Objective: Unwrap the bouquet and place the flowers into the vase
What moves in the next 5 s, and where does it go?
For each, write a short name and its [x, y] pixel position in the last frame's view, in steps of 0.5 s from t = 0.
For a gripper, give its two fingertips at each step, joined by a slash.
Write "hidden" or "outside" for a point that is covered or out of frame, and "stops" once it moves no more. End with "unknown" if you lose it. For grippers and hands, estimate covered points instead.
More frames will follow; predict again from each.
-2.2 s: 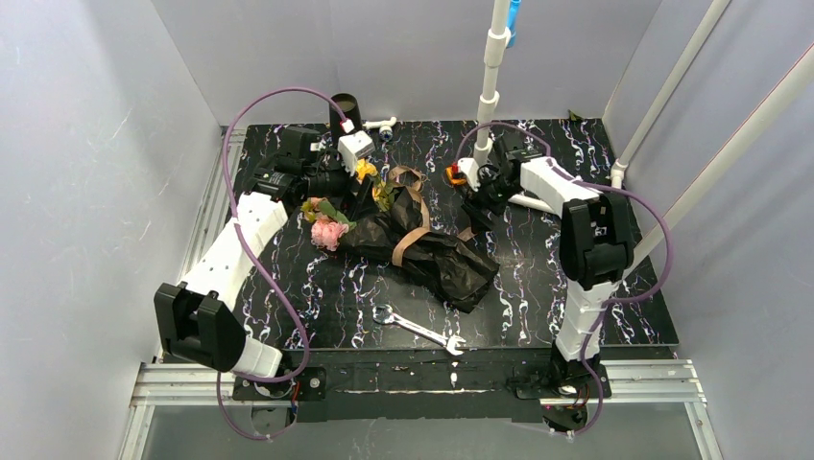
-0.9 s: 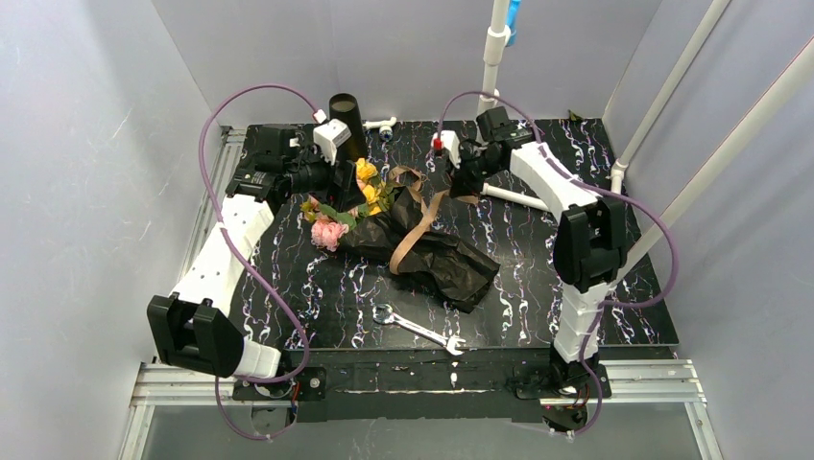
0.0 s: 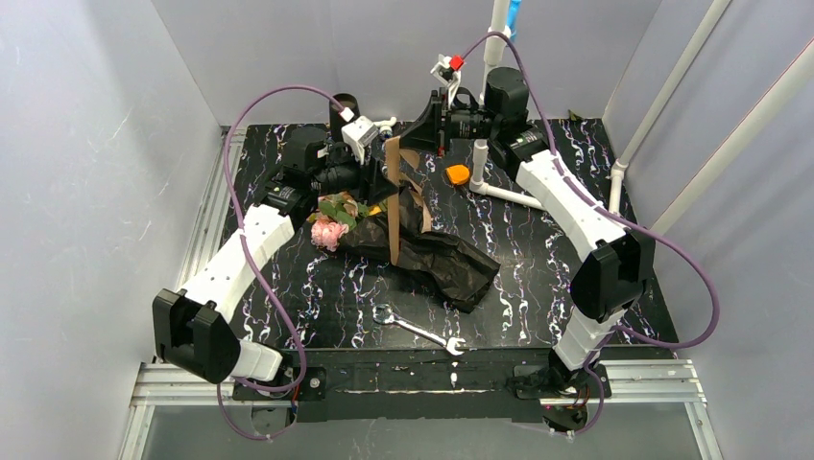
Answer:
tan ribbon: [401, 194] [386, 199] [380, 188] [374, 175] [369, 166] [361, 168] [354, 171] [352, 170] [352, 167] [365, 155] [369, 146]
robot's left gripper: [393, 178]/[401, 187] [380, 162]/[380, 162] [373, 133]/[373, 133] [368, 106]/[368, 106] [353, 86]/[353, 86] [334, 67]/[334, 67] [307, 115]/[307, 115] [317, 201]/[317, 201] [314, 182]/[346, 209] [344, 135]/[372, 162] [367, 144]/[387, 169]
robot's right gripper: [395, 142]/[395, 142] [401, 162]/[408, 144] [420, 196]/[429, 176] [419, 214]/[429, 191] [394, 227]/[401, 200] [374, 238]/[378, 224] [358, 191]/[358, 191] [357, 121]/[357, 121] [359, 73]/[359, 73] [356, 68]/[356, 68] [364, 49]/[364, 49]

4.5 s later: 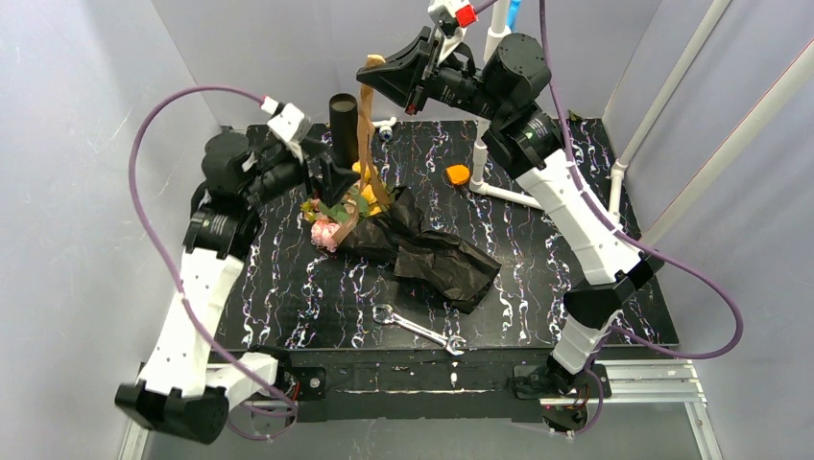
tan ribbon: [365, 155] [369, 146] [373, 137] [371, 131] [375, 132] [376, 129] [361, 125] [341, 121] [319, 116] [295, 111] [281, 115]
robot's left gripper: [332, 142]/[361, 172] [364, 136]/[386, 162] [365, 159]/[383, 189] [359, 155]/[378, 193] [373, 138]/[384, 152] [357, 143]/[380, 172] [364, 151]/[381, 182] [378, 147]/[378, 147] [305, 83]/[305, 83] [262, 60]/[262, 60] [261, 66]/[261, 66]
robot's right gripper: [357, 73]/[357, 73] [361, 53]/[361, 53] [368, 44]/[368, 44] [366, 46]/[366, 46] [366, 44]/[366, 44] [369, 44]/[369, 44] [368, 47]/[368, 47] [369, 46]/[369, 46] [387, 160]/[404, 130] [402, 210]/[416, 180] [408, 217]/[423, 187]

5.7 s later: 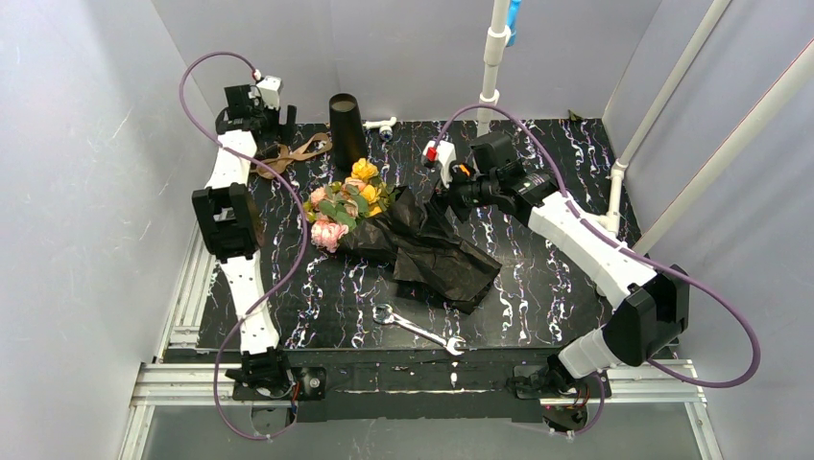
black wrapping paper: [424, 252] [424, 252] [424, 252] [423, 251] [423, 250] [425, 249] [441, 242] [443, 244] [434, 245] stops
robot's left gripper: [263, 122]/[292, 132] [253, 114]/[289, 133] [273, 164]/[306, 184] [292, 178]/[321, 203] [331, 205]/[347, 239] [369, 228]/[374, 262] [370, 249]/[370, 261] [349, 259]/[350, 263] [349, 223]/[354, 253] [362, 188]/[379, 214] [372, 194]/[394, 204]
robot's right gripper: [421, 230]/[436, 201] [418, 257]/[428, 230] [413, 291]/[420, 261] [418, 276]/[418, 275] [411, 248]/[411, 248] [442, 209]/[442, 209] [477, 187]/[477, 187] [498, 190]/[498, 190] [486, 201]/[510, 183] [474, 179]/[504, 161] [466, 177]/[494, 159]

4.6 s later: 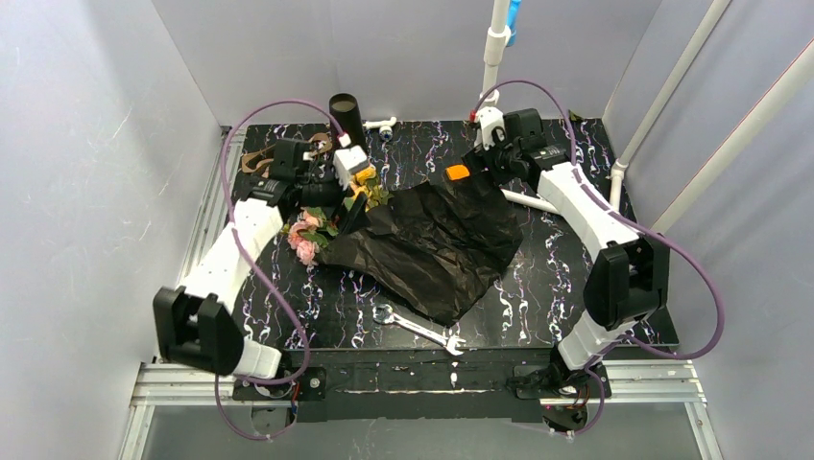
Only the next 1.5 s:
robot's left gripper: [359, 192]/[374, 222] [372, 187]/[394, 199] [380, 209]/[400, 214] [391, 214]/[397, 223]
robot's right gripper: [475, 183]/[504, 164] [468, 175]/[497, 157] [463, 185]/[490, 168] [457, 185]/[481, 168]

